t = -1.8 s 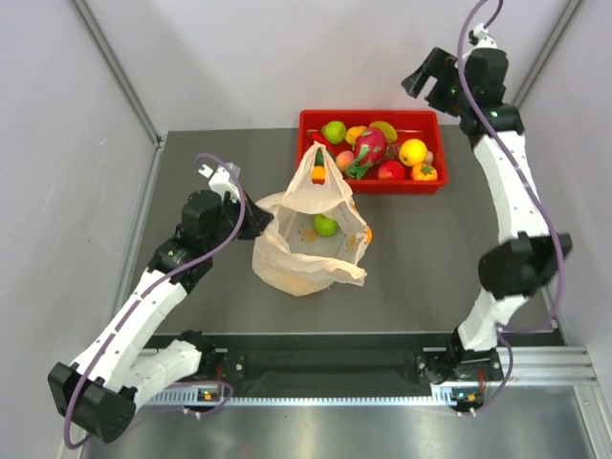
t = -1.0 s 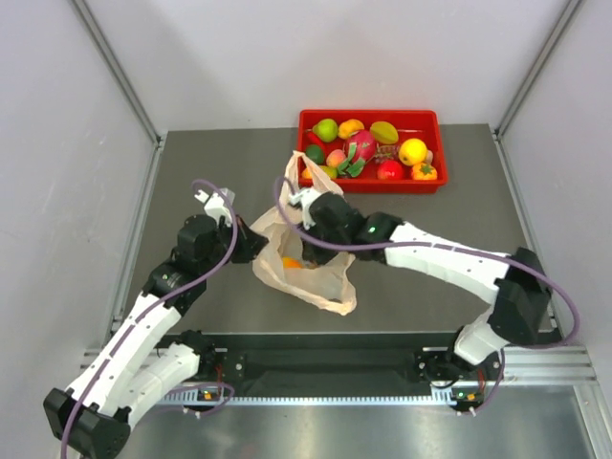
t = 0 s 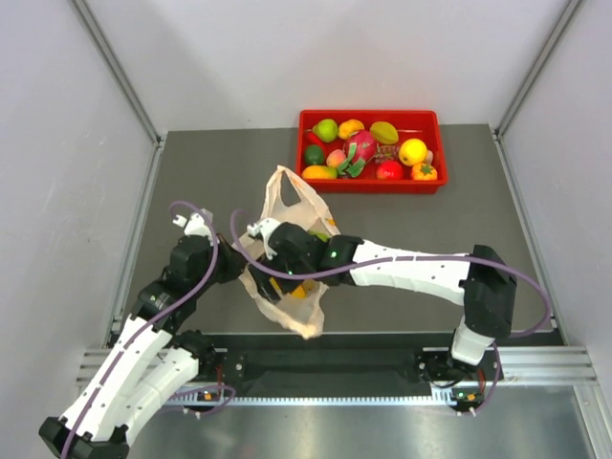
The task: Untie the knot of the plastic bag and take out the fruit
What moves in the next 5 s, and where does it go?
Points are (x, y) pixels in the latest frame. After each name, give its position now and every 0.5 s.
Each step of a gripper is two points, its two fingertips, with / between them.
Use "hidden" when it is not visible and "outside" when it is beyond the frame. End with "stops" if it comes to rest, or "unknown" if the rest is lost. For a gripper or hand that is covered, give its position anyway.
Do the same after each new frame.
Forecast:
pale orange plastic bag: (290, 253) (290, 256) (286, 261) (285, 265) (286, 263) (289, 259) (292, 258) (299, 254) (302, 248) (298, 254) (300, 254)
orange mango: (291, 286) (288, 281) (289, 280) (294, 284) (294, 278) (324, 225) (376, 150) (390, 147) stops
round bumpy green fruit: (318, 241) hidden (307, 239) (305, 244) hidden (317, 236) (317, 236) (318, 236) (319, 234) (320, 233) hidden
robot's left gripper: (247, 257)/(247, 257) (246, 258)/(246, 258) (245, 260)/(245, 260) (245, 261)/(245, 261) (245, 261)/(245, 261) (251, 255)/(251, 255) (259, 251)/(259, 251) (268, 245)/(268, 245) (278, 231)/(278, 231) (278, 243)/(278, 243) (277, 242)/(277, 242)
robot's right gripper: (261, 296)/(280, 278) (276, 263)/(300, 248) (273, 280)/(299, 262) (279, 284)/(295, 274) (278, 272)/(295, 260) (297, 250)/(307, 238) (363, 129)/(383, 130) (376, 132)/(405, 138) (357, 146)/(388, 145) (309, 231)/(309, 231) (312, 250)/(312, 250)

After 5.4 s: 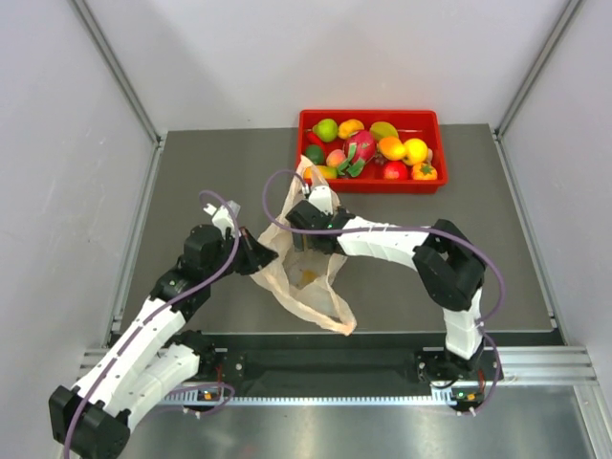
pale orange plastic bag: (303, 251) (305, 247) (306, 245) (299, 254) (298, 245) (297, 243) (292, 231) (285, 215) (288, 213) (301, 195) (311, 172)
round bumpy green fruit: hidden hidden (311, 229) (294, 255) (304, 247) (312, 230) (327, 215) (345, 201) (350, 198) (365, 169) (395, 156)
robot's left gripper: (276, 254)/(276, 254) (276, 257)/(276, 257) (275, 258)/(275, 258) (273, 256)/(273, 256) (266, 257)/(266, 257) (254, 259)/(254, 259) (240, 258)/(240, 258) (217, 227)/(217, 227) (221, 210)/(221, 210) (227, 211)/(227, 211) (237, 201)/(237, 201)
robot's right gripper: (305, 240)/(336, 235) (301, 218)/(329, 218) (304, 230)/(322, 228) (286, 262)/(293, 260) (299, 257)/(301, 256) (311, 230)/(306, 238) (332, 208)/(326, 217) (352, 194)/(347, 202) (347, 198)/(344, 209) (358, 172)/(350, 177) (392, 160)/(381, 145)

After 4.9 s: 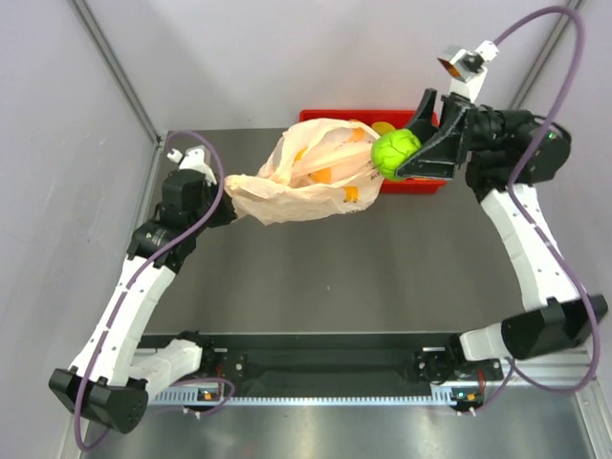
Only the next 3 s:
pale orange plastic bag: (310, 173) (317, 167) (290, 220) (283, 236) (283, 256) (289, 279) (292, 289)
round bumpy green fruit: (396, 154) (389, 167) (379, 245) (359, 203) (351, 174) (363, 173) (369, 175)
robot's left gripper: (235, 204)/(235, 204) (244, 184)/(244, 184) (210, 195)/(210, 195) (208, 218)/(208, 218) (218, 226)/(218, 226) (232, 227)/(232, 227) (232, 232)/(249, 229)
robot's right gripper: (392, 166)/(379, 153) (375, 172)/(389, 158) (370, 254)/(384, 244) (360, 247)/(378, 241) (335, 164)/(354, 162) (335, 150)/(365, 148) (365, 160)/(398, 153)

